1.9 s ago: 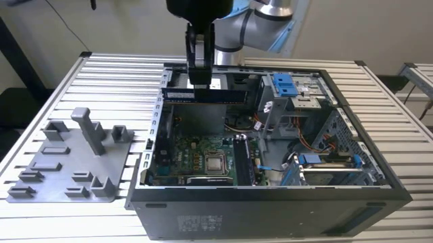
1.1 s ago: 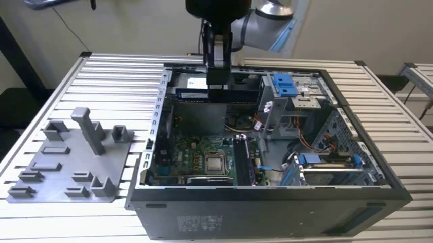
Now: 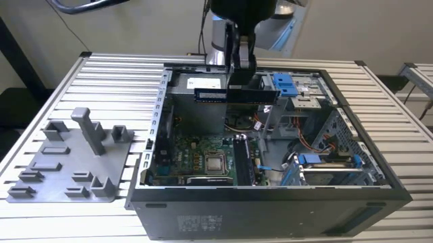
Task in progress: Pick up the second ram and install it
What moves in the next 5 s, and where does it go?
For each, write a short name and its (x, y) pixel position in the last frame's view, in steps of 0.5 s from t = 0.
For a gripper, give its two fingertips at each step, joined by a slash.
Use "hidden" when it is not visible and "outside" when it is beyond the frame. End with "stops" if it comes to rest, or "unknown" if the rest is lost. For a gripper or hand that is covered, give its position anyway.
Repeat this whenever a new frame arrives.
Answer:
dark blue RAM stick: (236, 97) (243, 97) (251, 97) (259, 97) (263, 97) (267, 97) (271, 97) (275, 97) (275, 97) (274, 97) (273, 94)
gripper: (232, 95)/(232, 97) (240, 95)/(240, 97) (247, 95)/(248, 97) (254, 95)/(255, 97) (261, 95)/(261, 97) (266, 95)/(267, 97) (271, 95)/(271, 97) (271, 95)/(272, 97) (271, 95)/(272, 97) (271, 95)/(271, 97) (269, 93)/(269, 94)

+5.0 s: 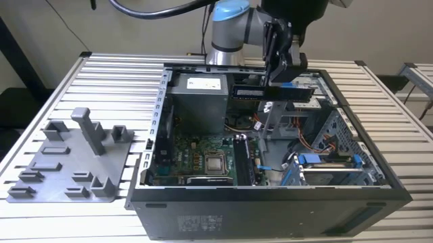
dark blue RAM stick: (273, 94) (272, 91) (271, 90) (271, 89) (270, 88) (269, 85) (268, 82) (267, 79) (266, 77) (265, 75) (264, 74)
gripper: (269, 93)/(269, 94) (267, 89)/(268, 91) (267, 89)/(268, 91) (267, 89)/(268, 90) (266, 86)/(267, 88) (265, 83)/(266, 84) (264, 80)/(264, 81) (263, 78)/(264, 79) (262, 74)/(262, 75) stops

